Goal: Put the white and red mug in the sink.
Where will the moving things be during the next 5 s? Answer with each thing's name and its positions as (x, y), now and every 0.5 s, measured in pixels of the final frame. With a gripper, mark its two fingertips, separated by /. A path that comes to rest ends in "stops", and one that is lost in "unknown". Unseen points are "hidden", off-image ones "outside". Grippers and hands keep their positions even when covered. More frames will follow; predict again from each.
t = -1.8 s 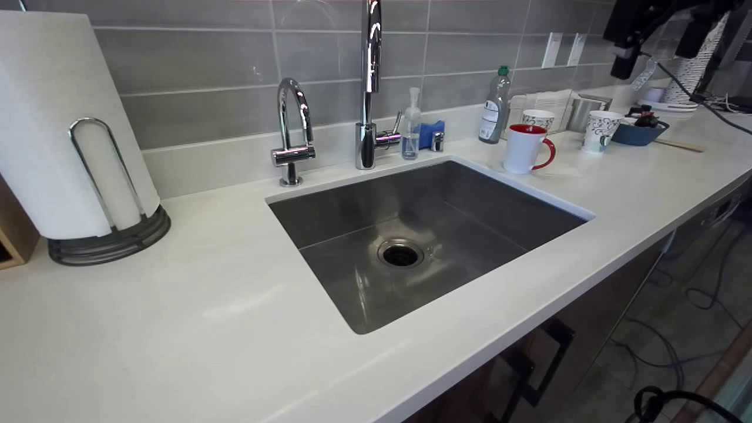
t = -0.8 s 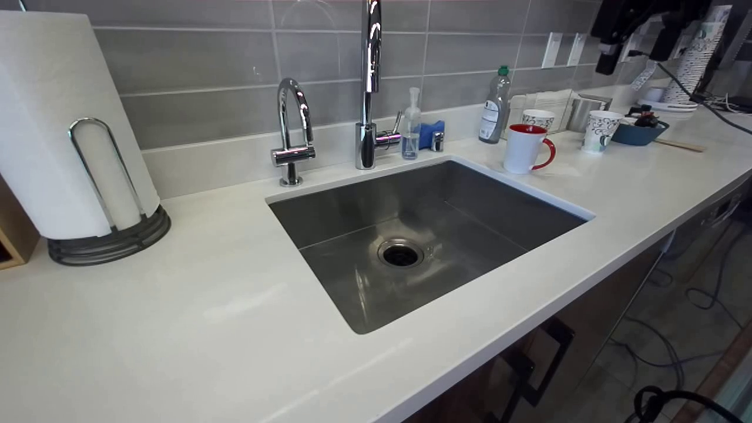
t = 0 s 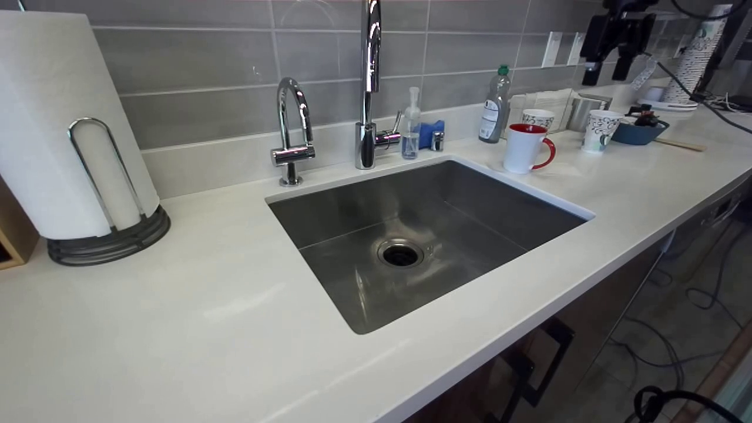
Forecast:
gripper: (618, 80)/(590, 86) (611, 92)/(584, 96) (602, 96)/(575, 100) (585, 129)/(561, 133) (578, 146)/(557, 152) (562, 156)/(548, 160) (554, 154)/(541, 158) (554, 157)/(543, 161) (551, 160)/(547, 162) (551, 161)/(547, 162) (549, 155)/(545, 156)

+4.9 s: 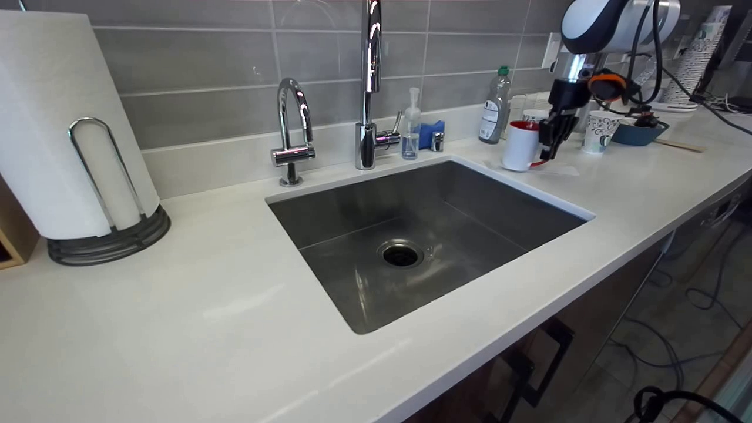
white and red mug: (524, 147) (526, 137) (533, 130) (530, 141) (511, 156) (492, 172) (458, 192) (419, 215) (402, 232) (387, 242) (377, 250)
gripper: (549, 158)/(546, 159) (552, 149)/(548, 150) (560, 140)/(556, 142) (562, 150)/(561, 152) (547, 160)/(548, 163) (548, 163)/(549, 167) (484, 192)/(487, 196) (444, 211)/(448, 214) (422, 226)/(426, 230) (406, 238)/(410, 242) (400, 245)/(404, 249)

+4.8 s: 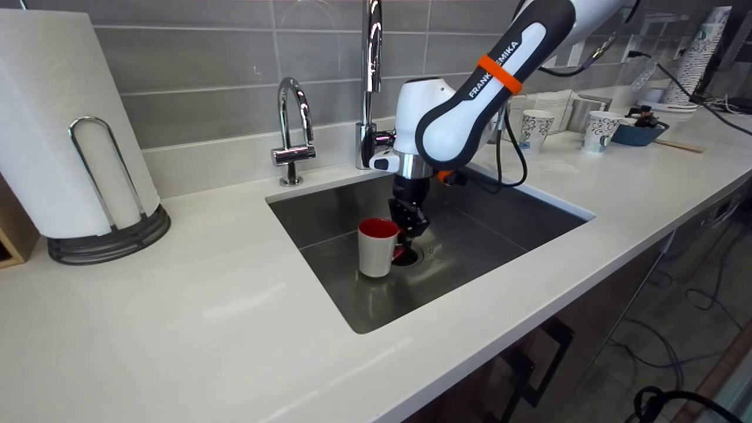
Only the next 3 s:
gripper: (403, 243)/(407, 247) (394, 241)/(403, 250) (388, 216)/(404, 234) (411, 199)/(421, 214) (461, 152)/(464, 164) (502, 89)/(491, 96) (527, 41)/(503, 44)

